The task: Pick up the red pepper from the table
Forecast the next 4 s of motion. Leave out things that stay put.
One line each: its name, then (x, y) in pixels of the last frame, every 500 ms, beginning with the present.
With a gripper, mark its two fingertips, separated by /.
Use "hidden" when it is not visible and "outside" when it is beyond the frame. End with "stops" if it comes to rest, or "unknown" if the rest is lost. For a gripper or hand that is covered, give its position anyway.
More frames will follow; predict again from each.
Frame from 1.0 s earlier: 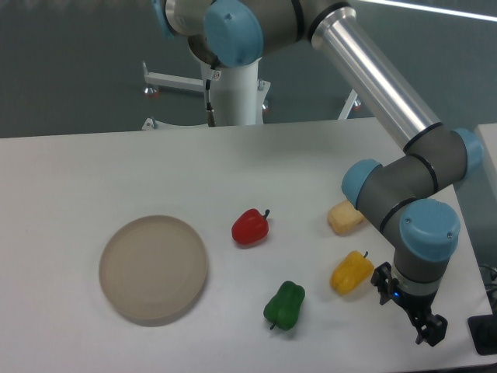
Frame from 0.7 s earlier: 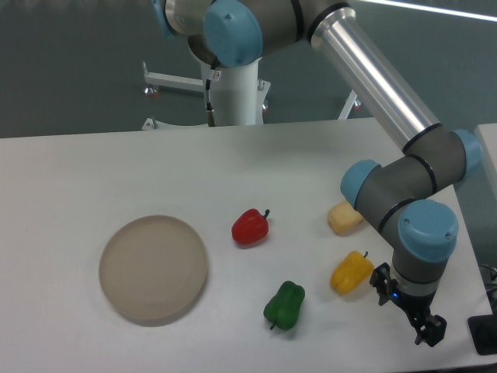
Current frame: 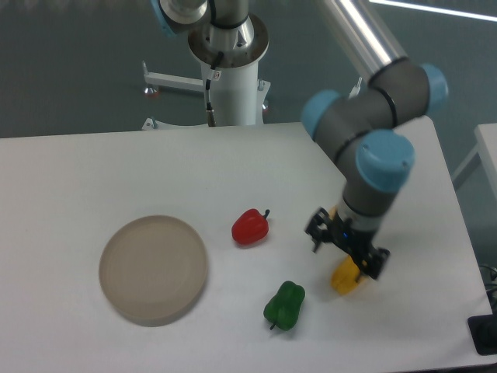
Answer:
red pepper: (250, 228) (250, 228) (250, 228) (250, 228) (250, 228) (250, 228) (254, 230) (276, 231) (324, 231)
gripper: (357, 275)/(318, 249) (303, 242)/(270, 213) (271, 241)/(245, 210) (266, 238)/(240, 209) (265, 240)/(240, 211) (264, 240)/(241, 213) (262, 238)/(246, 219) (281, 238)/(266, 222) (346, 231)/(329, 216)

